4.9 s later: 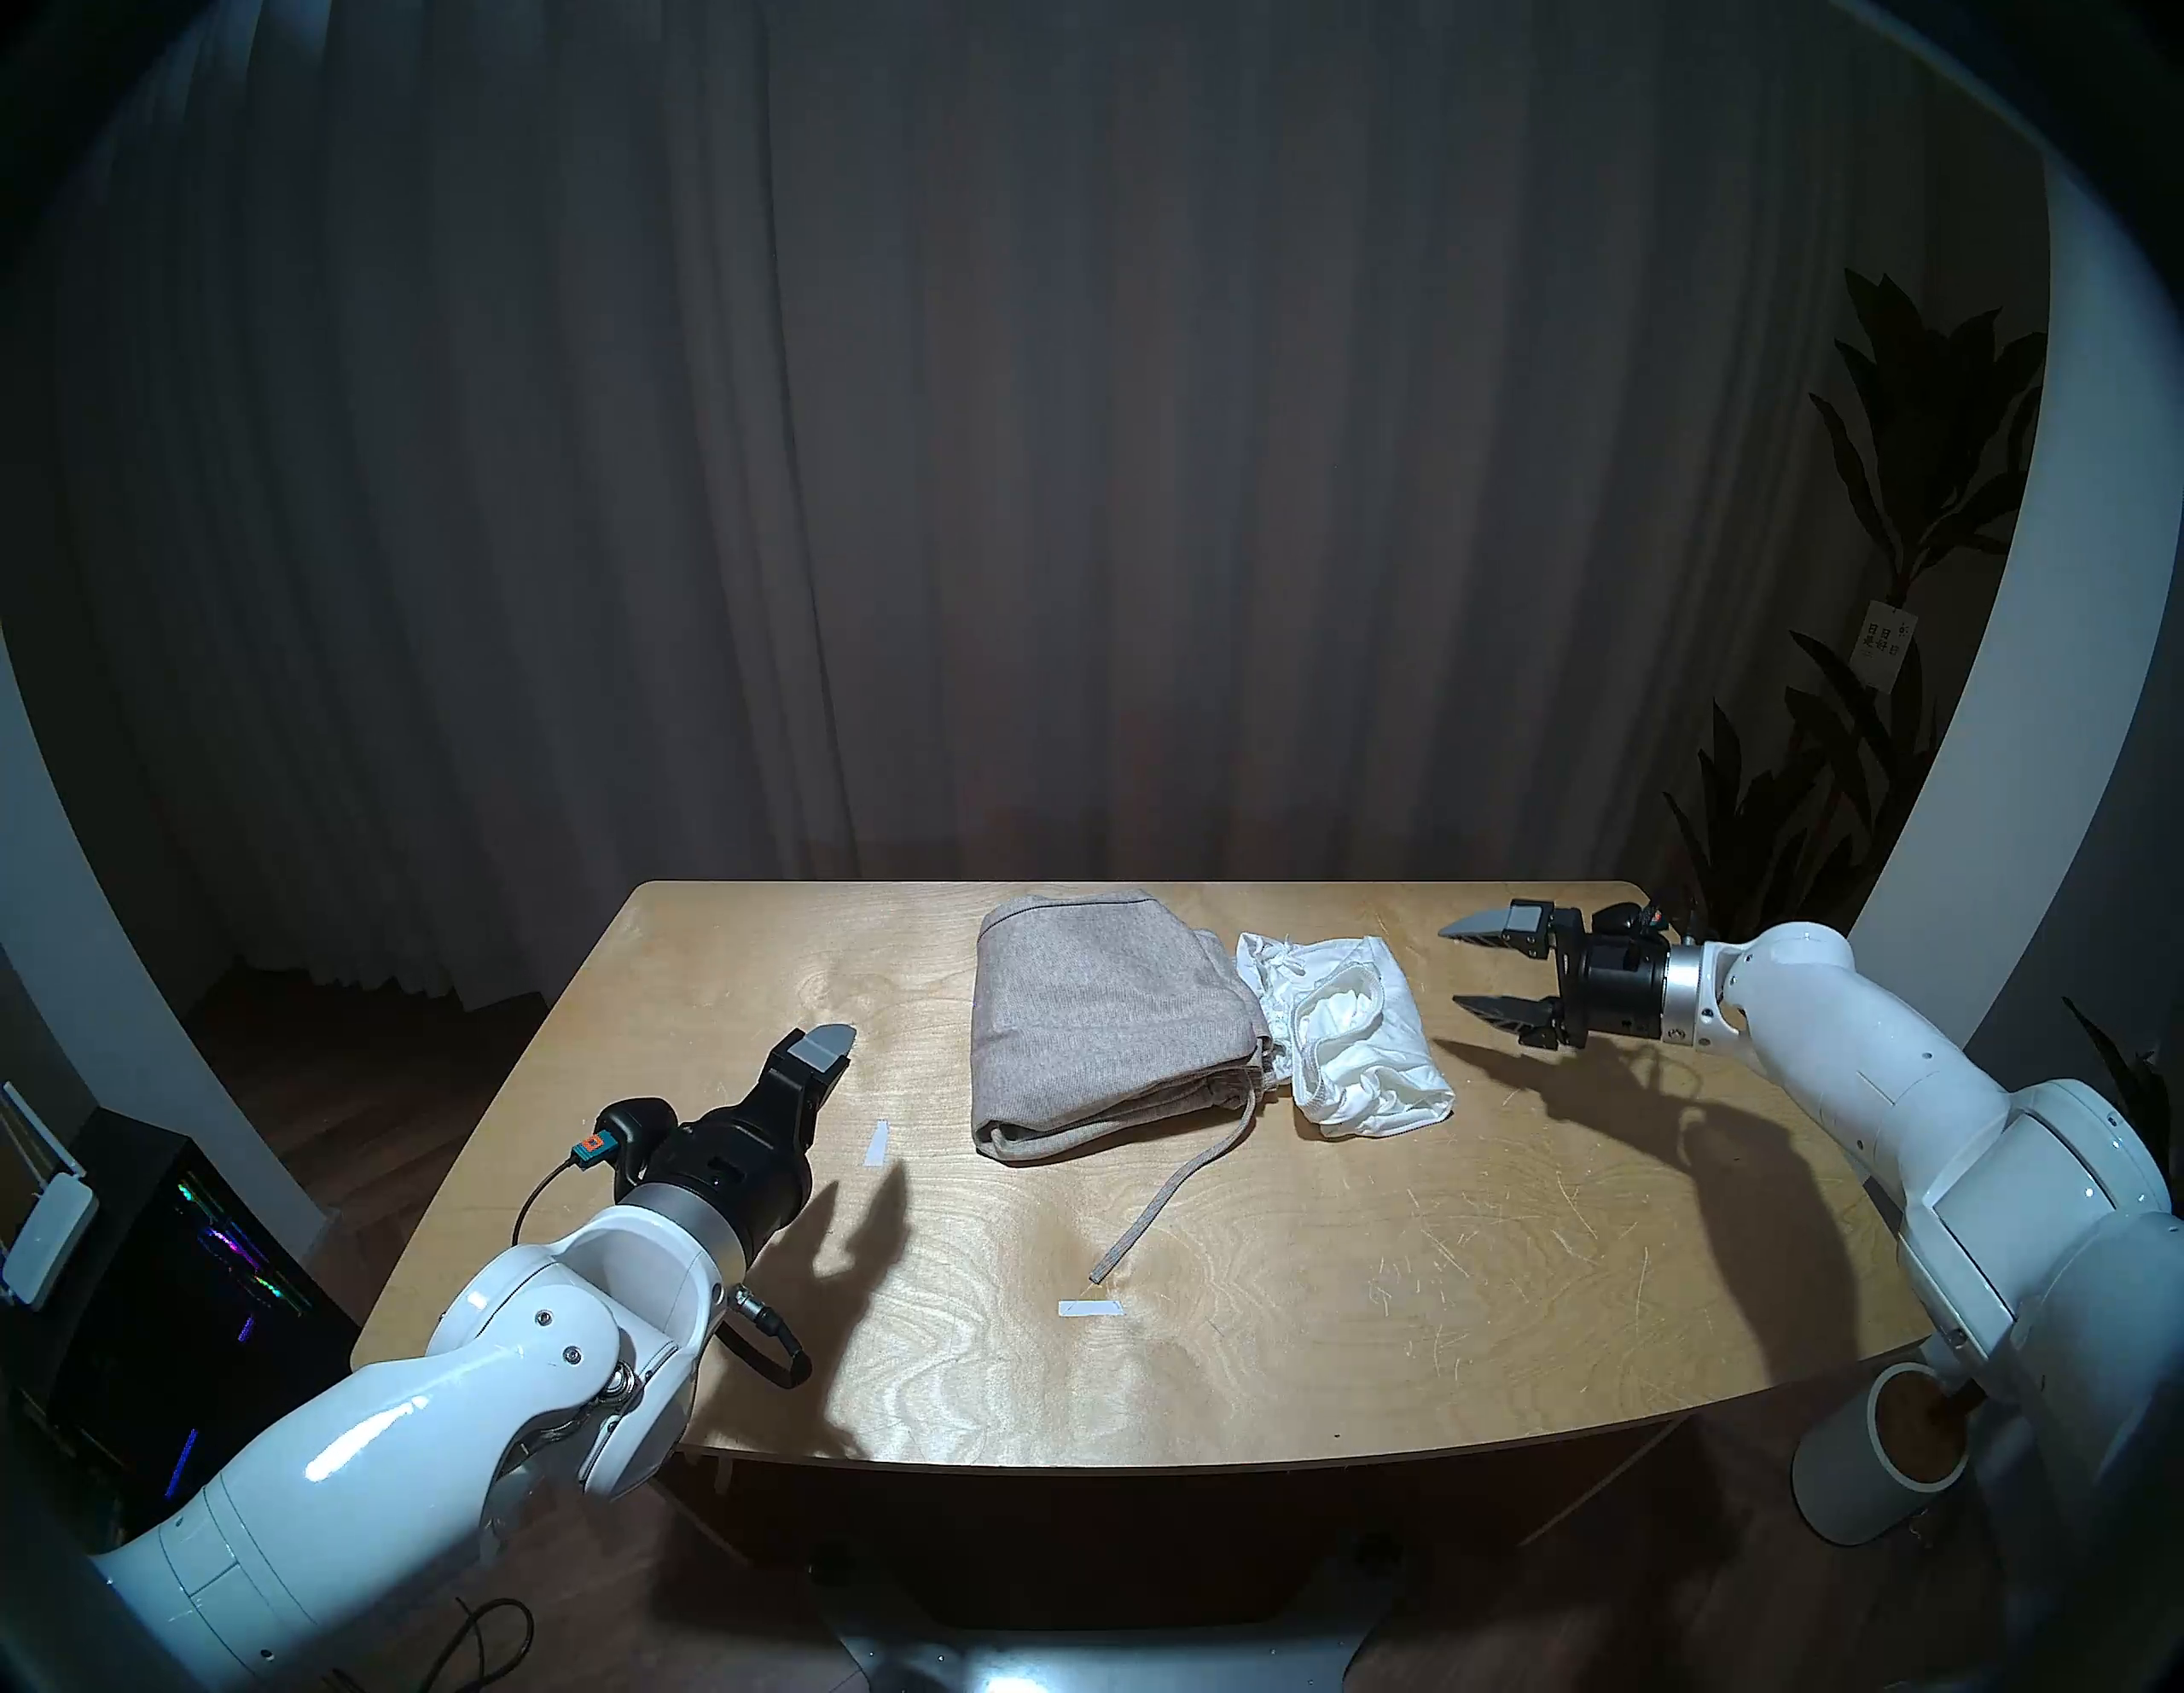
robot's left gripper: (815, 1116)/(854, 1037) (801, 1101)/(838, 1021) (781, 1088)/(816, 1008) (768, 1102)/(803, 1022) stops
robot's right gripper: (1454, 1001)/(1441, 940) (1413, 851)/(1418, 782) (1375, 744)/(1398, 668) (1347, 795)/(1374, 722) (1300, 813)/(1333, 740) (1157, 787)/(1183, 711) (1055, 801)/(1063, 731) (1049, 765)/(1049, 710) (1156, 735)/(1164, 690) (1231, 797)/(1254, 760) (1339, 757)/(1388, 693)

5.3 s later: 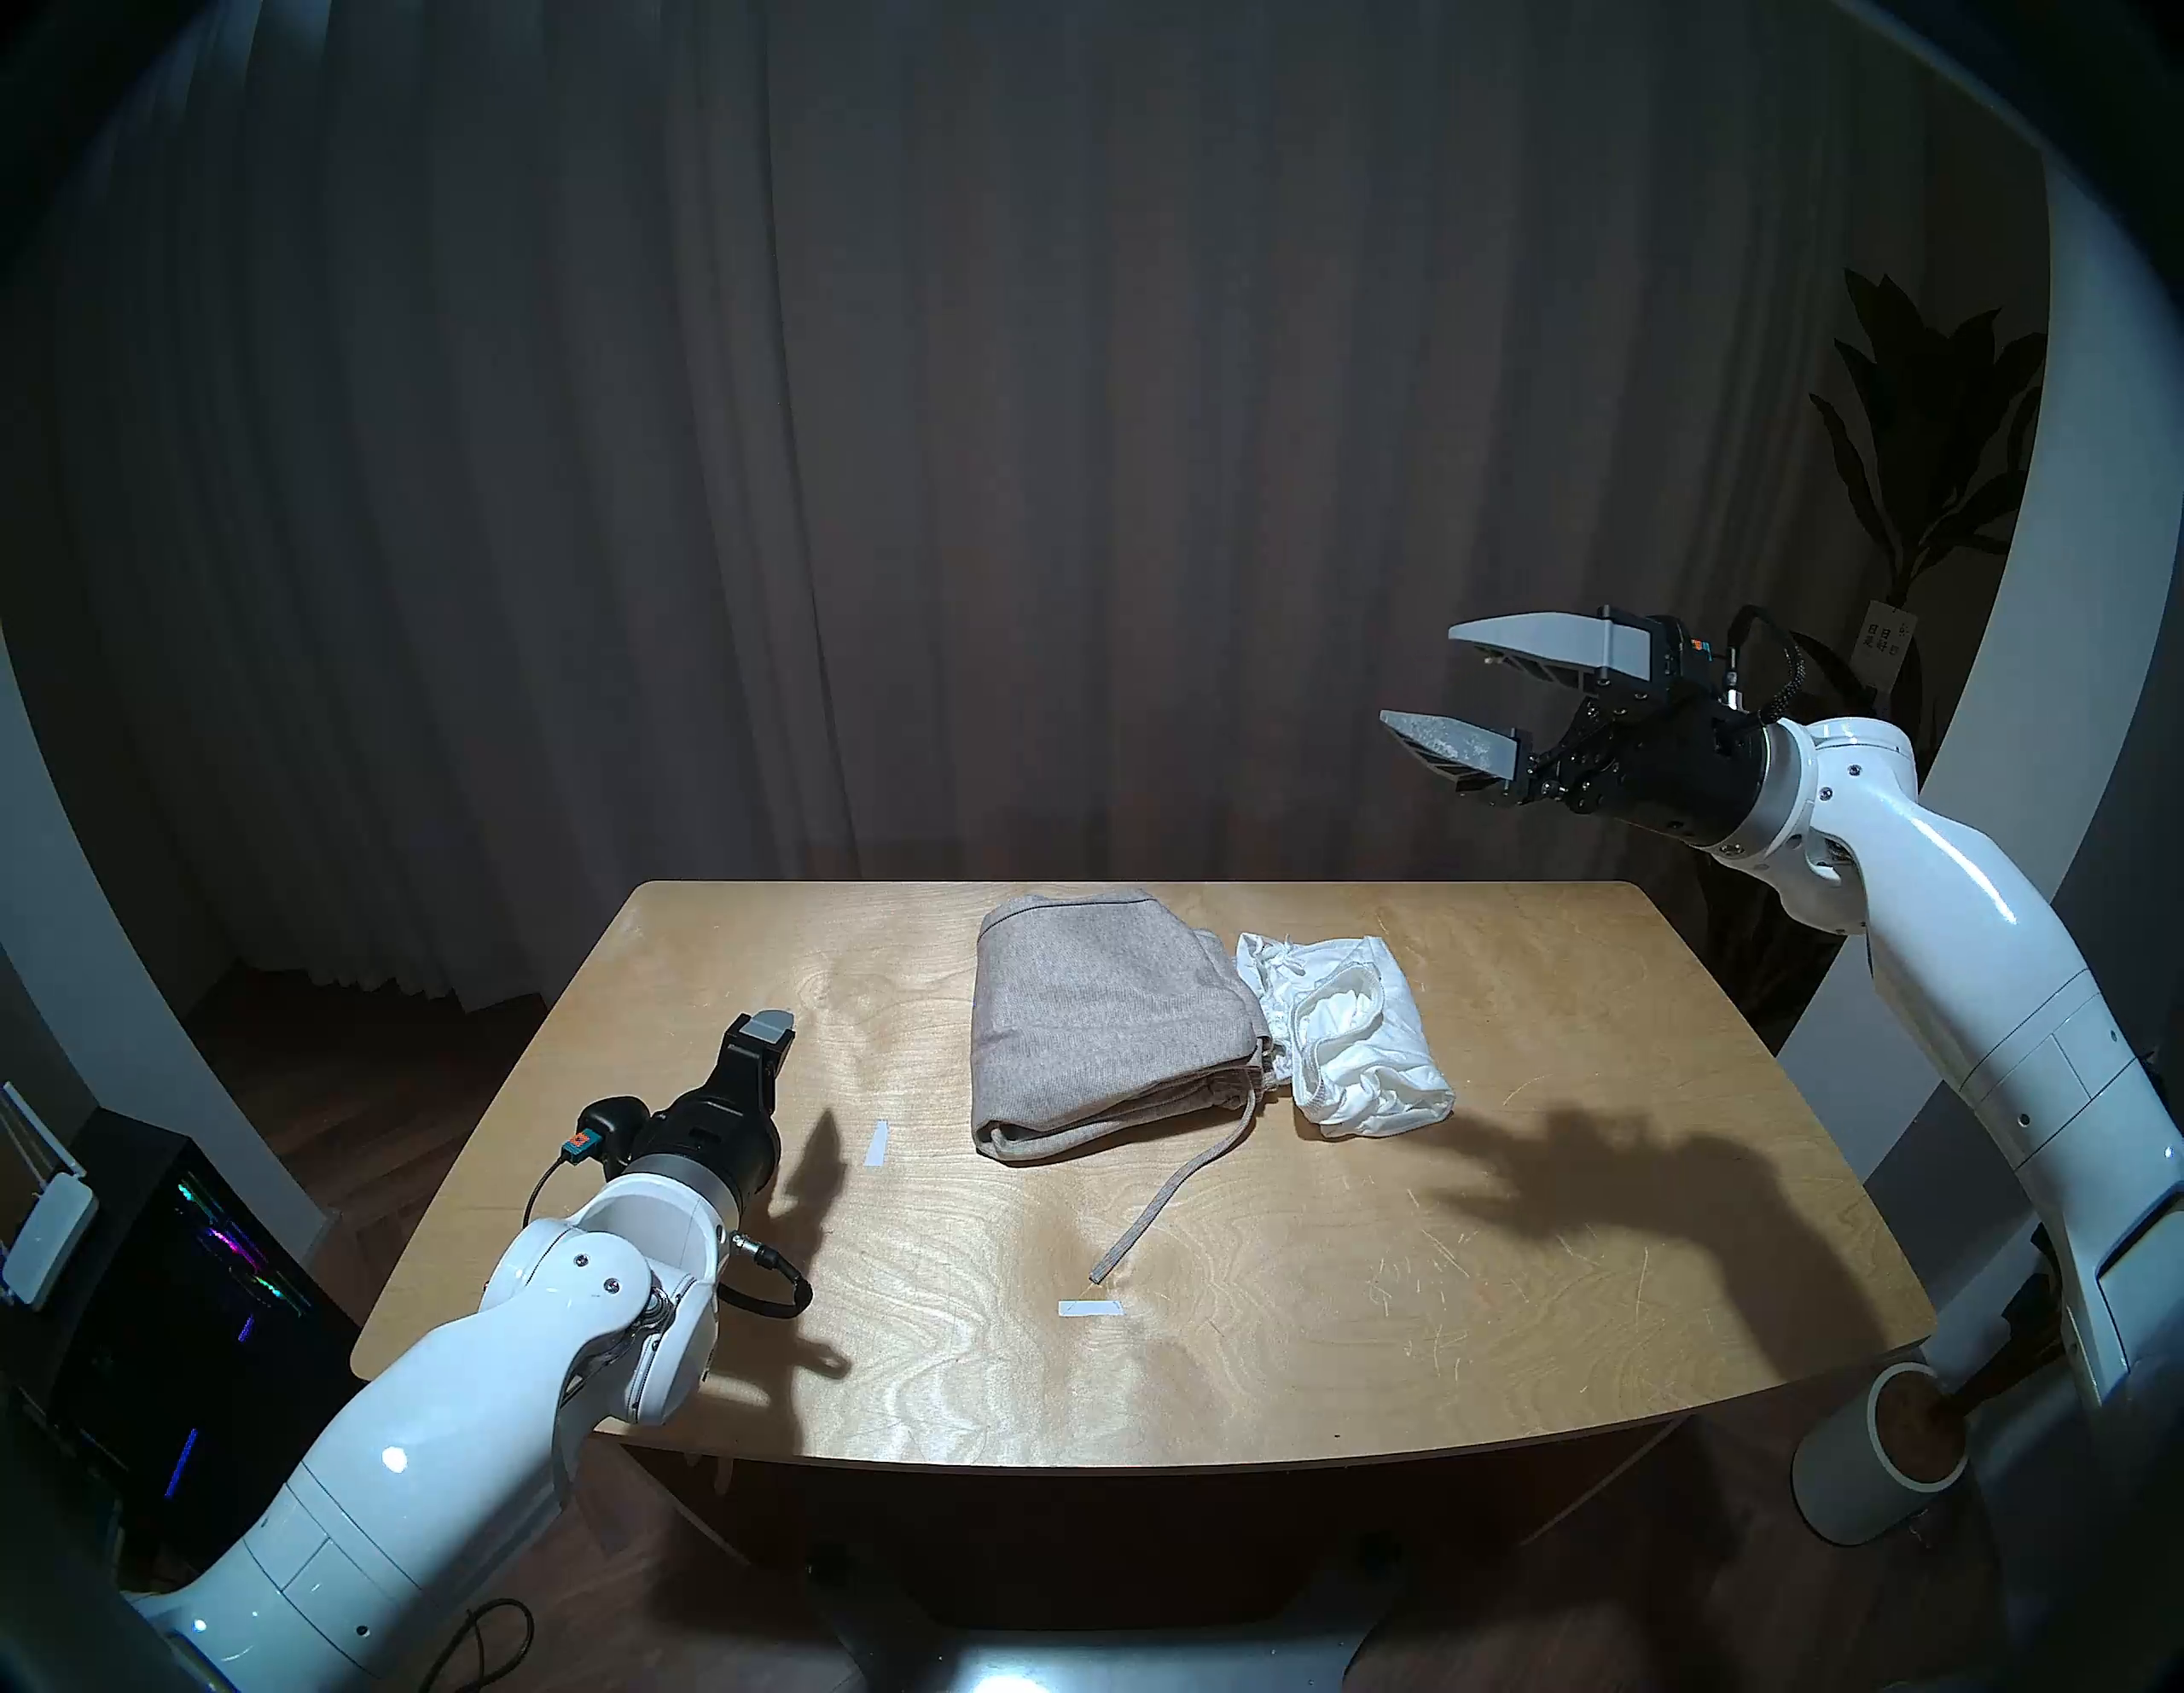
robot's right gripper: (1387, 718)/(1455, 642) (1429, 648)/(1528, 565) (1296, 772)/(1389, 689) (1200, 922)/(1255, 871) (1262, 916)/(1275, 906) (1341, 900)/(1322, 926) (1354, 815)/(1346, 811) (1388, 742)/(1408, 695) (1459, 663)/(1519, 598) (1507, 651)/(1589, 593) (1543, 638)/(1639, 594)

